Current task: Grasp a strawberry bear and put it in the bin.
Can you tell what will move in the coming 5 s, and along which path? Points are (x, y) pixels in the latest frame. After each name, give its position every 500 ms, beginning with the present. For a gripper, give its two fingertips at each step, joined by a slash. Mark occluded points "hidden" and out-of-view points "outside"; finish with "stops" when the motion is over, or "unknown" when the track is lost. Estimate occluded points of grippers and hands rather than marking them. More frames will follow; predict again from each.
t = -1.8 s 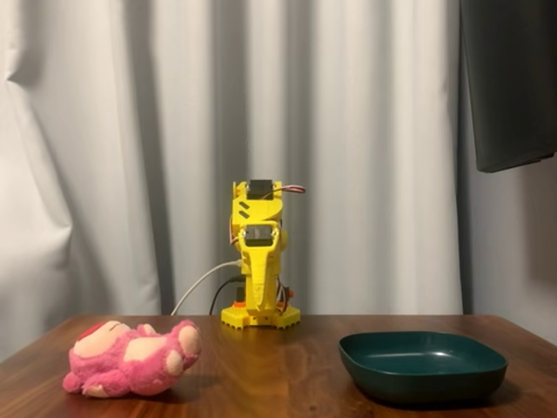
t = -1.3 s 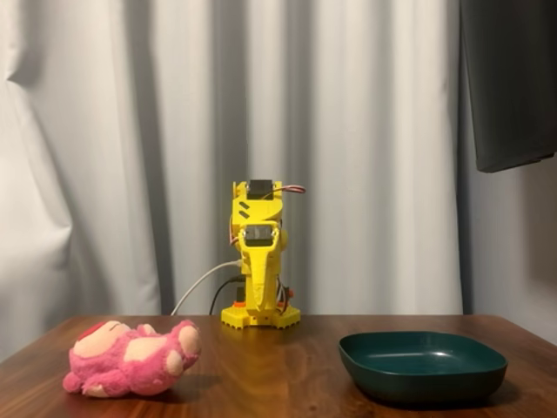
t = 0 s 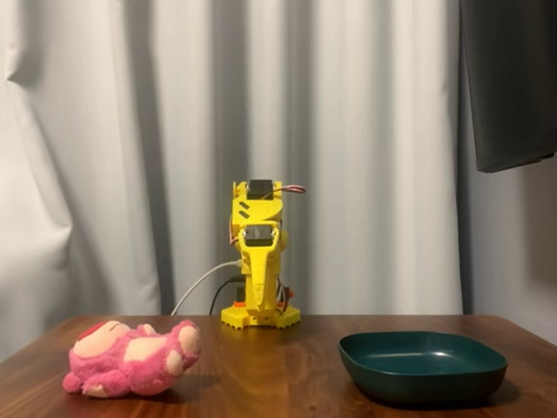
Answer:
yellow robot gripper: (259, 309)/(260, 310) (259, 309)/(260, 310) (259, 309)/(260, 310) (260, 309)/(261, 310) (260, 305)/(261, 306) (246, 288)/(250, 292) (202, 282)/(222, 293) (157, 276)/(193, 294) (119, 281)/(172, 305) (117, 307)/(178, 331) (119, 339)/(179, 353)

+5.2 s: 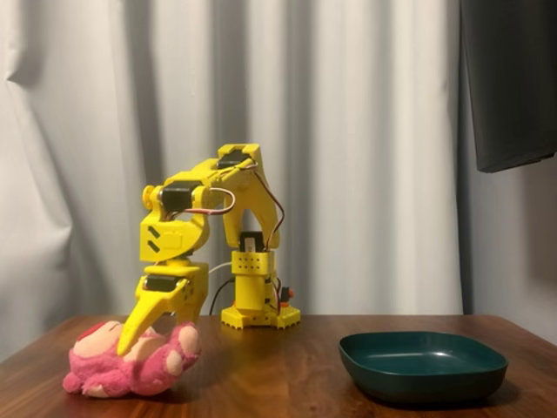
pink plush bear: (133, 361) (133, 361) (142, 355) (191, 261) (248, 185) (335, 191) (396, 223) (432, 271) (469, 319) (481, 347) (479, 347)
yellow robot gripper: (120, 354)/(179, 362) (107, 368)/(164, 367) (141, 366)/(160, 365) (194, 266)/(205, 271) (257, 185)/(258, 197) (354, 184)/(340, 200) (407, 200)/(388, 219) (417, 201)/(395, 227) (428, 201)/(402, 235) (419, 212)/(400, 238) (359, 226)/(354, 235)

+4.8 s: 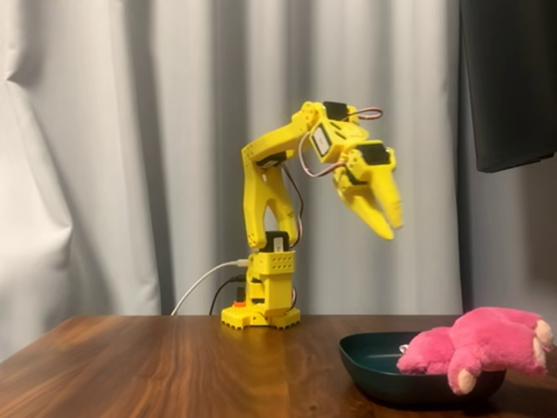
yellow robot gripper: (399, 227)/(392, 239) (299, 223)/(297, 229) (246, 249)/(248, 251) (259, 299)/(260, 300) (261, 312)/(262, 313) stops

